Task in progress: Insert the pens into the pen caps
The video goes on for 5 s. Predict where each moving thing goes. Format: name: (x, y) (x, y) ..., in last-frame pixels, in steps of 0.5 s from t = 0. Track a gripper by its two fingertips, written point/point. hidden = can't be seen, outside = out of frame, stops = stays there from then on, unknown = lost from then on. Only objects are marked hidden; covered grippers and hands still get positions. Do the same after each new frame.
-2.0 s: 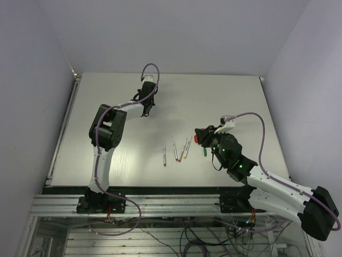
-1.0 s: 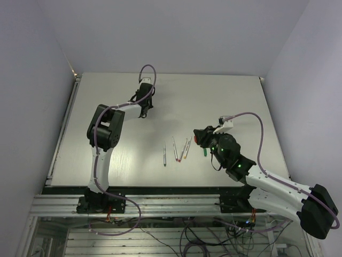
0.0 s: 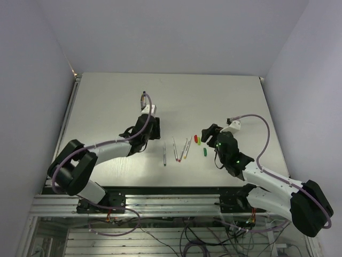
white pen with green end: (165, 154) (165, 154) (165, 154) (165, 154) (165, 153) (165, 153) (166, 153) (166, 150) (167, 148) stops
robot's left gripper: (151, 129)/(160, 130) (159, 142)/(168, 144) (161, 152)/(169, 155) (160, 153)/(167, 156) (165, 154)/(166, 154) (166, 155)/(166, 155) (168, 152)/(168, 152) (167, 149)/(167, 149) (168, 145)/(168, 145) stops
robot's right gripper: (203, 130)/(214, 133) (208, 132)/(216, 136) (208, 135)/(215, 138) (208, 136)/(214, 139) (208, 136)/(214, 139) (208, 141)/(214, 144) (205, 145)/(210, 147) (202, 146)/(207, 148) (201, 151)/(207, 152) (204, 148)/(205, 148) (203, 138)/(204, 139)

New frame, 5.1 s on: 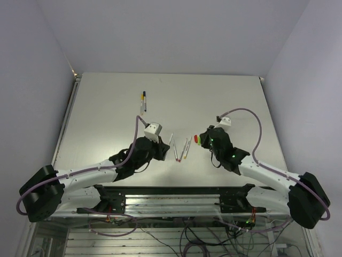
white pen with green end: (168, 146) (178, 142) (183, 141) (185, 142) (185, 142) (185, 142) (185, 142) (184, 142) (183, 142) (180, 142) (179, 142)
dark green pen cap: hidden (194, 131) (192, 127) (192, 126) (192, 124) (191, 123) (191, 124) (189, 126) (186, 130) (182, 130) (180, 131)
robot's left gripper: (168, 146)/(168, 146) (179, 142)/(179, 142) (184, 141)/(184, 141) (185, 142)/(185, 142) (185, 142)/(185, 142) (186, 143)/(186, 143) (186, 142)/(186, 142) (186, 142)/(186, 142) (184, 141)/(184, 141) (181, 140)/(181, 140) (179, 139)/(179, 139)
robot's right gripper: (202, 135)/(203, 135) (194, 123)/(195, 123) (194, 122)/(195, 122) (194, 121)/(195, 121) (194, 120)/(194, 120) (193, 118)/(194, 118) (193, 118)/(194, 118) (192, 121)/(193, 120) (186, 125)/(187, 125) (183, 126)/(183, 126) (180, 128)/(181, 128)

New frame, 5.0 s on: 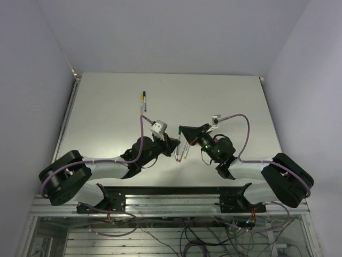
white pen with green end: (178, 142) (174, 135) (167, 124) (159, 104) (151, 99) stops
dark green pen cap: (180, 131) (174, 124) (168, 112) (159, 93) hidden hidden (150, 93) stops
robot's left gripper: (179, 139)/(179, 139) (178, 131)/(178, 131) (163, 116)/(163, 116) (158, 99)/(158, 99) (151, 99)/(151, 99) (149, 101)/(151, 101) (148, 97)/(152, 96) (152, 115)/(159, 115) (166, 134)/(177, 136) (168, 142)/(178, 145) (170, 146)/(178, 149)
robot's right gripper: (180, 128)/(181, 128) (178, 130)/(184, 129) (194, 125)/(201, 125) (199, 129)/(208, 130) (199, 131)/(207, 133) (198, 132)/(206, 133) (198, 132)/(206, 133) (206, 129)/(216, 132) (215, 129)/(223, 133) (220, 131)/(228, 135) (226, 130)/(233, 135)

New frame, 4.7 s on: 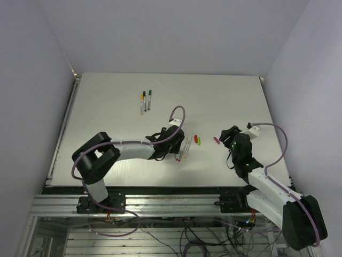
robot's left gripper: (168, 143)/(177, 146) (169, 147)/(177, 150) (173, 149)/(173, 149) (174, 151)/(174, 151) (174, 148)/(174, 148) (173, 149)/(173, 149) stops
robot's right gripper: (223, 131)/(231, 135) (225, 129)/(232, 134) (224, 128)/(230, 132) (218, 130)/(224, 134) (216, 135)/(221, 137) (214, 137)/(219, 139) (214, 138)/(218, 140) (211, 136)/(215, 137) (208, 136)/(213, 138) (209, 138)/(214, 139) (211, 138)/(212, 138)

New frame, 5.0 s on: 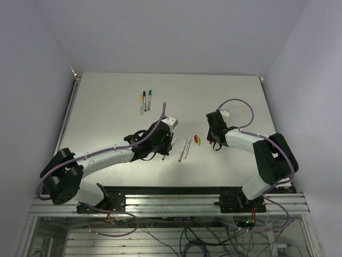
white pen with magenta end: (170, 148) (170, 149) (170, 149) (171, 150) (172, 148) (176, 145) (181, 142) (186, 140) stops
magenta pen cap: (211, 141) (211, 141) (210, 140) hidden (207, 130) (205, 128) (200, 124) (197, 121) (196, 122) (194, 122) (191, 124)
robot's left gripper: (170, 148)/(170, 148) (171, 148)/(171, 148) (171, 148)/(171, 148) (171, 149)/(171, 149) (171, 149)/(171, 149) (177, 146)/(177, 146) (183, 142)/(183, 142) (186, 140)/(186, 140) stops
robot's right gripper: (211, 138)/(212, 138) (208, 138)/(212, 139) (208, 141)/(212, 141) (208, 139)/(209, 139) (209, 135)/(210, 135) (205, 127)/(205, 127) (201, 119)/(201, 119) (198, 119)/(198, 119) (197, 119)/(197, 119) (196, 119)/(196, 119) (193, 122)/(193, 122)

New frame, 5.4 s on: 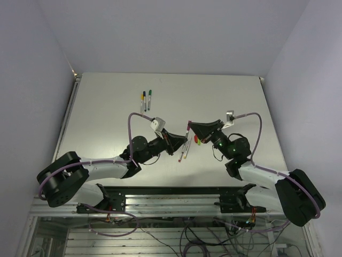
white pen with magenta end: (185, 139) (182, 137) (179, 137) (175, 133) (170, 124) (167, 119) hidden hidden hidden (154, 100) (154, 100)
magenta pen cap: (189, 126) (185, 125) (182, 125) (177, 122) (171, 112) (168, 108) hidden hidden hidden hidden (154, 92)
robot's left gripper: (187, 138)/(187, 138) (182, 136)/(182, 136) (180, 135)/(180, 135) (178, 134)/(178, 134) (175, 129)/(175, 129) (165, 105)/(165, 105) (157, 100)/(157, 100) (155, 100)/(155, 100) (152, 101)/(156, 101) (150, 93)/(155, 92) (169, 129)/(173, 130)
robot's right gripper: (189, 124)/(190, 123) (185, 123)/(185, 123) (181, 125)/(182, 124) (178, 126)/(180, 125) (183, 123)/(188, 122) (198, 126)/(203, 126) (202, 130)/(207, 130) (201, 132)/(207, 133) (201, 132)/(206, 133) (201, 128)/(215, 131) (214, 126)/(223, 130)

